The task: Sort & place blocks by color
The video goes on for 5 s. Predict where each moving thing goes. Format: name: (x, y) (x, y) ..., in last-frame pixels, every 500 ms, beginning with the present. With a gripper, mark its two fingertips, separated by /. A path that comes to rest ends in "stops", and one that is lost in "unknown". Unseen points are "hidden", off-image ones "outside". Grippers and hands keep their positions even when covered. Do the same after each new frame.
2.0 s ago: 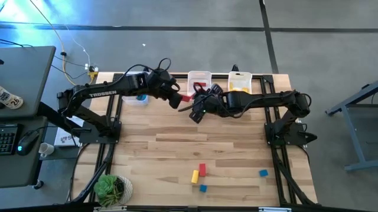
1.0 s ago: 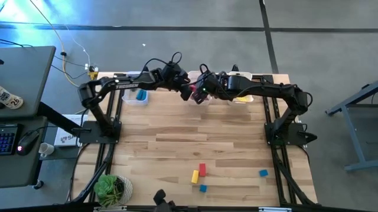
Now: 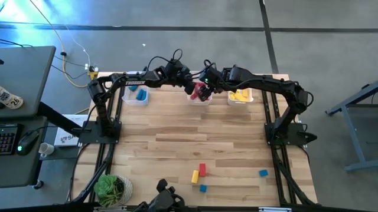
robot's left gripper: (192, 81)/(196, 84) (186, 70)/(189, 74) (172, 76)/(175, 81) (169, 95)/(171, 100) (170, 100)/(172, 106) (170, 96)/(172, 101) stops
robot's right gripper: (203, 89)/(211, 84) (201, 102)/(208, 96) (198, 117)/(204, 110) (201, 140)/(207, 133) (219, 155)/(226, 147) (236, 156)/(242, 147) (252, 153)/(258, 145) (254, 158)/(262, 152) (256, 167)/(265, 162) (259, 172)/(269, 170) (258, 173)/(267, 171)

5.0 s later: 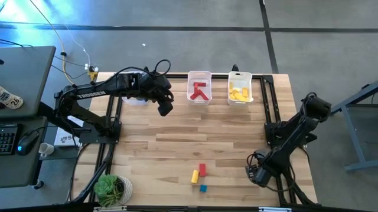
blue block: hidden hidden hidden (214, 145) (204, 122) (210, 103) (212, 95) stops
robot's left gripper: (170, 95)/(173, 100) (170, 95)/(173, 100) (171, 94)/(173, 101) (177, 92)/(178, 99) (185, 90)/(185, 97) (189, 86)/(189, 97) (200, 89)/(200, 100) (209, 94)/(209, 106) (210, 92)/(210, 104) stops
robot's right gripper: (258, 173)/(267, 171) (260, 176)/(264, 175) (233, 168)/(236, 168) (212, 145)/(214, 145) (202, 122)/(203, 121) (210, 99)/(210, 98) (211, 94)/(211, 94) (211, 97)/(211, 96) (211, 100)/(211, 99) (211, 99)/(211, 98) (211, 96)/(211, 96)

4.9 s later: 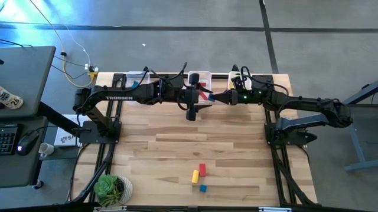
blue block: (212, 98) (212, 97) (211, 97) (209, 96) hidden hidden hidden (133, 94) (133, 94) (132, 94) hidden
robot's left gripper: (213, 94)/(212, 105) (213, 93)/(212, 102) (212, 95)/(212, 100) (204, 89)/(204, 93) (170, 77)/(172, 81) (148, 83)/(151, 86) (138, 87)/(141, 89) (136, 87)/(142, 90) (141, 88)/(147, 91) (147, 90)/(152, 94) (151, 97)/(155, 104)
robot's right gripper: (211, 97)/(211, 97) (211, 95)/(211, 95) (211, 95)/(211, 95) (211, 90)/(212, 88) (213, 86)/(215, 82) (215, 82)/(218, 78) (216, 80)/(219, 76) (216, 82)/(219, 77) (211, 93)/(213, 85) (209, 113)/(210, 104) (193, 130)/(197, 122)

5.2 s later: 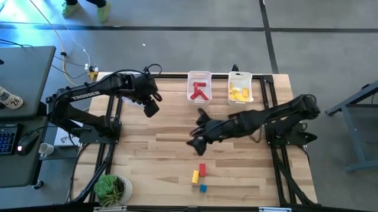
red rectangular block: (202, 170) (202, 170) (202, 170) (202, 170) (202, 170) (205, 168) (201, 154) (200, 125) (200, 98) (199, 86) (199, 84)
robot's right gripper: (188, 142)/(193, 135) (192, 159)/(201, 155) (196, 164)/(206, 160) (198, 167)/(207, 164) (200, 167)/(207, 164) (200, 164)/(204, 162) (195, 151)/(199, 149) (192, 124)/(195, 121) (195, 94)/(198, 92) (199, 82)/(202, 80) (198, 86)/(203, 83)

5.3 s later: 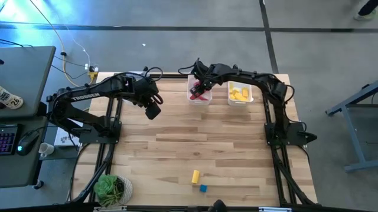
robot's left gripper: (152, 102)/(157, 108) (153, 101)/(157, 107) (152, 101)/(157, 106) (152, 101)/(157, 106) (152, 102)/(157, 107) (153, 108)/(159, 113) (154, 111)/(159, 117) stops
robot's right gripper: (199, 91)/(203, 88) (193, 99)/(198, 95) (190, 127)/(193, 121) (195, 153)/(198, 146) (202, 174)/(202, 162) (202, 179)/(197, 168) (199, 180)/(191, 172) (200, 179)/(192, 172) (197, 176)/(194, 172) (197, 170)/(195, 167) (194, 159)/(194, 156)

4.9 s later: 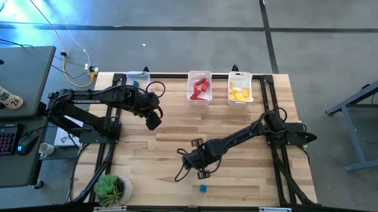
robot's left gripper: (153, 111)/(157, 117) (155, 107)/(159, 114) (163, 105)/(166, 112) (175, 106)/(178, 114) (177, 118)/(178, 126) (193, 127)/(194, 136) (200, 140)/(200, 148) (204, 145)/(204, 153) (203, 154)/(200, 164) (203, 164)/(200, 175) (206, 174)/(203, 185)
robot's right gripper: (196, 162)/(195, 159) (194, 142)/(195, 138) (206, 116)/(206, 113) (226, 89)/(228, 87) (239, 81)/(241, 79) (242, 81)/(245, 79) (240, 83)/(245, 80) (240, 86)/(247, 82) (235, 89)/(243, 85) (230, 95)/(238, 91) (227, 96)/(235, 92)

